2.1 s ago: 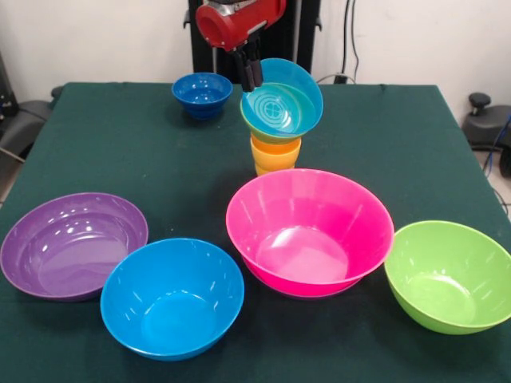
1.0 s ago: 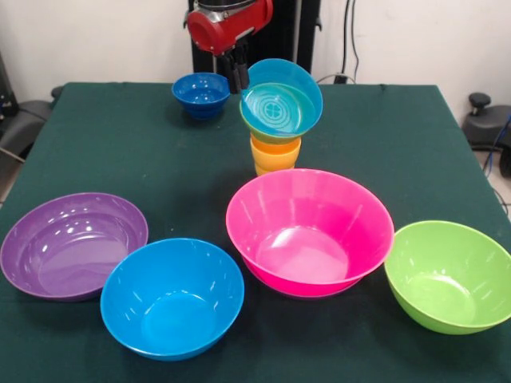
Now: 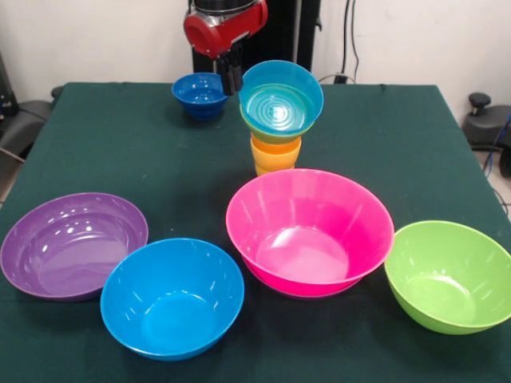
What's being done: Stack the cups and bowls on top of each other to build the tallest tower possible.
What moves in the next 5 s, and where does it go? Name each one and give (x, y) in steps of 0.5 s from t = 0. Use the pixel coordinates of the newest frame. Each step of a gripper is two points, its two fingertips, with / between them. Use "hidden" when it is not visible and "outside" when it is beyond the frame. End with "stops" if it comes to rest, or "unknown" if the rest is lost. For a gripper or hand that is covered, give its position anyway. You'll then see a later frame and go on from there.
gripper: (238, 90)/(238, 90) (249, 83)/(249, 83) (295, 78)/(295, 78) (376, 86)/(376, 86) (422, 99)/(422, 99) (424, 111)/(401, 128) (417, 131)/(391, 147) (438, 168)/(413, 186) (490, 194)/(471, 213) (508, 195)/(492, 213) (488, 209)/(470, 226)

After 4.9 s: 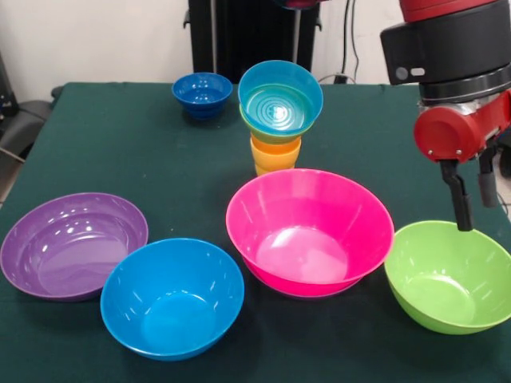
gripper: (490, 208)/(471, 225) (474, 221)/(455, 238) (447, 233)/(428, 249) (427, 234)/(408, 250) (429, 223)/(411, 238) (431, 201)/(416, 215) (437, 187)/(423, 201) (438, 186)/(425, 201) (439, 192)/(426, 207) (446, 199)/(434, 214) (444, 203)/(432, 218)

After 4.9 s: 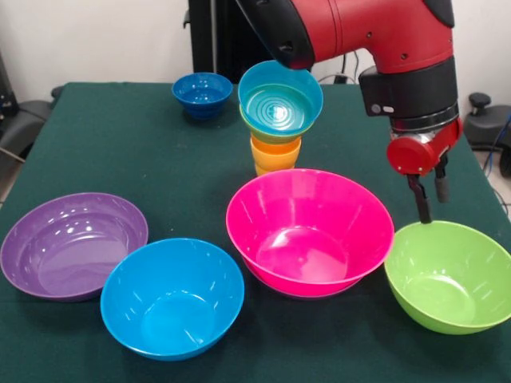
large green bowl: (451, 277) (452, 271) (452, 255) (450, 237) (451, 241) (450, 264) (449, 273) stops
gripper: (445, 201)/(433, 216) (441, 207)/(429, 223) (440, 217)/(429, 232) (433, 225)/(433, 225) (433, 225)/(433, 225) (441, 218)/(441, 218) (449, 210)/(449, 210) (456, 203)/(443, 218) (457, 203)/(443, 218) (469, 215)/(455, 229) (464, 222)/(451, 236)

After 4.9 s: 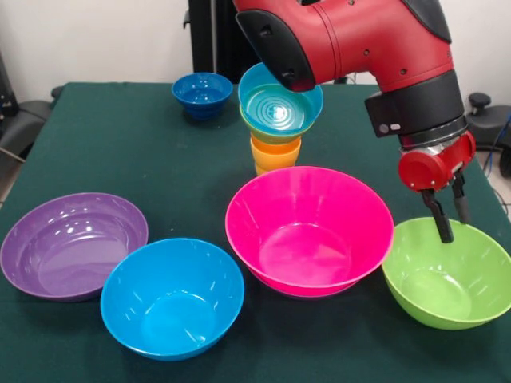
large green bowl: (449, 273) (453, 267) (456, 269) (457, 271) (457, 271) (457, 271) (457, 271) (457, 270) (455, 264) (454, 257) (459, 267)
gripper: (466, 222)/(453, 236) (454, 223)/(445, 233) (443, 230)/(443, 230) (442, 225)/(442, 225) (443, 216)/(429, 230) (442, 216)/(428, 229) (448, 207)/(436, 221) (442, 200)/(430, 213) (434, 201)/(424, 214) (423, 205)/(414, 217) (428, 204)/(418, 217)

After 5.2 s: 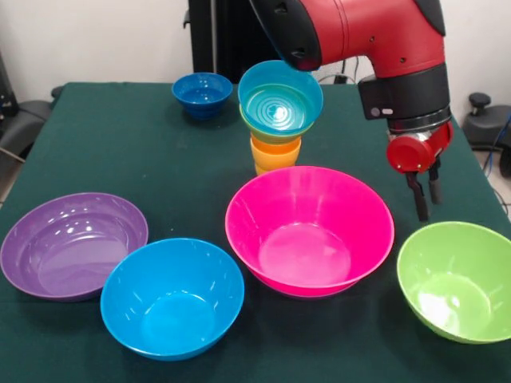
gripper: (439, 202)/(430, 215) (449, 204)/(440, 217) (449, 209)/(440, 222) (471, 205)/(461, 217) (501, 196)/(491, 209) (497, 198)/(488, 211) (489, 205)/(479, 219) (490, 212)/(478, 226) (500, 215)/(489, 230) (508, 221)/(497, 235) outside/(505, 236)

